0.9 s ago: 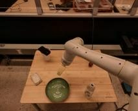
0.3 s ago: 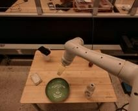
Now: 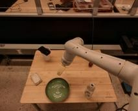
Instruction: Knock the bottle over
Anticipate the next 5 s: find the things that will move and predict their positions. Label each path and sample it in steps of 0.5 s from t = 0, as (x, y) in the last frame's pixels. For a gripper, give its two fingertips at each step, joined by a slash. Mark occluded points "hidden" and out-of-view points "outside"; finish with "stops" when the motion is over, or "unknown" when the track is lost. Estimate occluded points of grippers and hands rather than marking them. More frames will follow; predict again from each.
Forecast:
robot's right gripper: (66, 63)/(59, 74) (66, 63)/(59, 74) (66, 63)/(59, 74) (71, 61)/(64, 72) (93, 71)/(88, 77) (107, 80)/(105, 82) (108, 80)/(105, 82) (108, 89)/(105, 91) (109, 93)/(107, 94) (106, 94)/(104, 95) (106, 95)/(104, 97)

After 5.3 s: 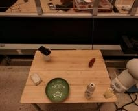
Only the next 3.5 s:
silver can-shaped bottle: (90, 91) (90, 91) (90, 91) (90, 91) (90, 91) (89, 90) (85, 87) (78, 82)
robot's right gripper: (106, 96)/(104, 98) (104, 98)/(103, 99) (103, 100)/(101, 101) (100, 102)/(98, 103) (96, 101)/(95, 102) (95, 101)/(93, 102) (84, 92)/(83, 93) (76, 84)/(75, 84)

